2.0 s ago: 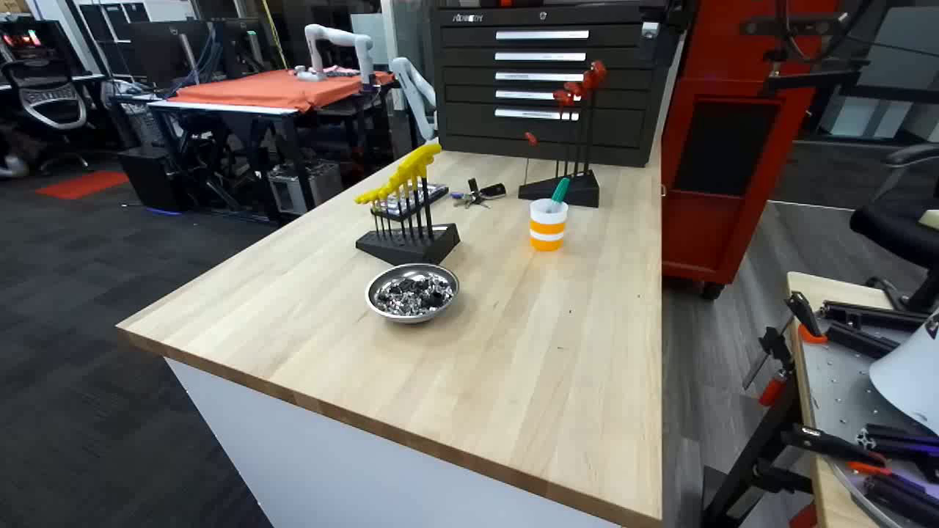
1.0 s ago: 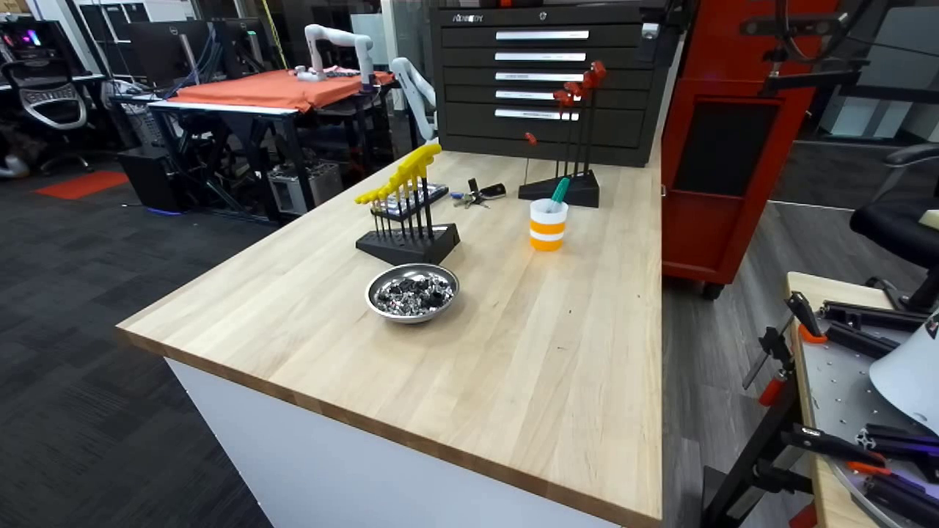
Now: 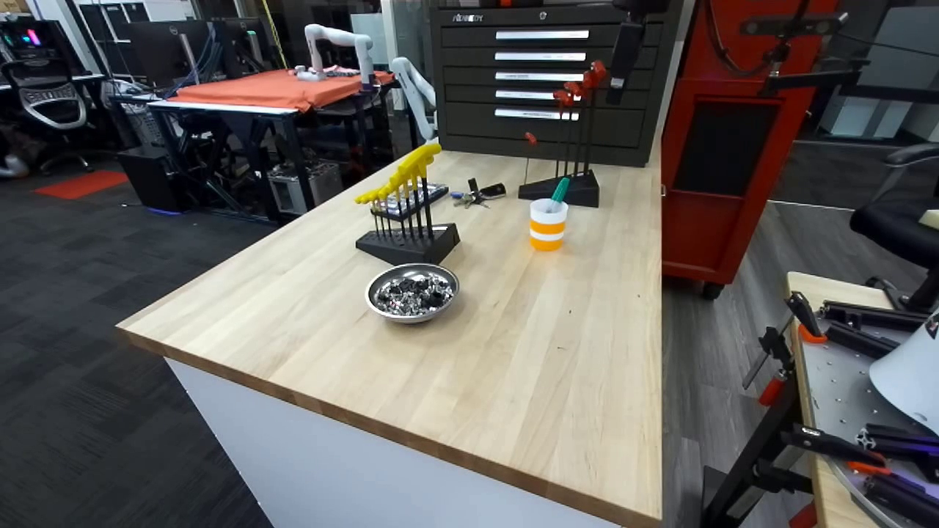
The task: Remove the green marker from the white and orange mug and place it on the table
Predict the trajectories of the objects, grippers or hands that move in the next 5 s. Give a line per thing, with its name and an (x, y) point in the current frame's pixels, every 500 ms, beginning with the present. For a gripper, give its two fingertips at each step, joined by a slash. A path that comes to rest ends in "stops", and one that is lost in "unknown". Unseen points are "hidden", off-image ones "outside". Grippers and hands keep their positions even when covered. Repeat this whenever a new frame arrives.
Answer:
black robot gripper: (613, 104)/(607, 92) (604, 106)/(598, 95) (602, 110)/(593, 98) (605, 116)/(593, 104) (602, 124)/(587, 114) (593, 143)/(575, 131) (587, 158)/(566, 145) (584, 169)/(561, 155) (582, 179)/(556, 166) (580, 187)/(550, 173) (576, 189)/(550, 177)

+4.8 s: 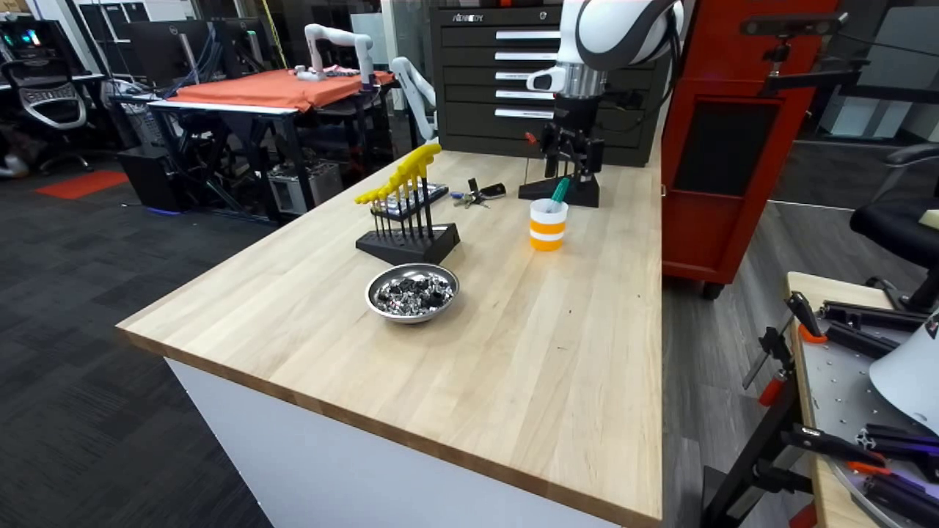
green marker: (553, 207) (552, 206) (551, 205) (551, 200) (558, 183) (565, 166) (564, 168) (556, 187) (548, 205) (525, 224) (519, 243)
black robot gripper: (578, 191)/(549, 177) (573, 187)/(552, 177) (569, 183)/(555, 176) (566, 176)/(559, 172) (573, 157)/(565, 152) (581, 137)/(572, 132) (580, 139)/(572, 134) (573, 161)/(566, 155) (565, 183)/(559, 176) (542, 208)/(540, 201) (536, 230)/(535, 221)

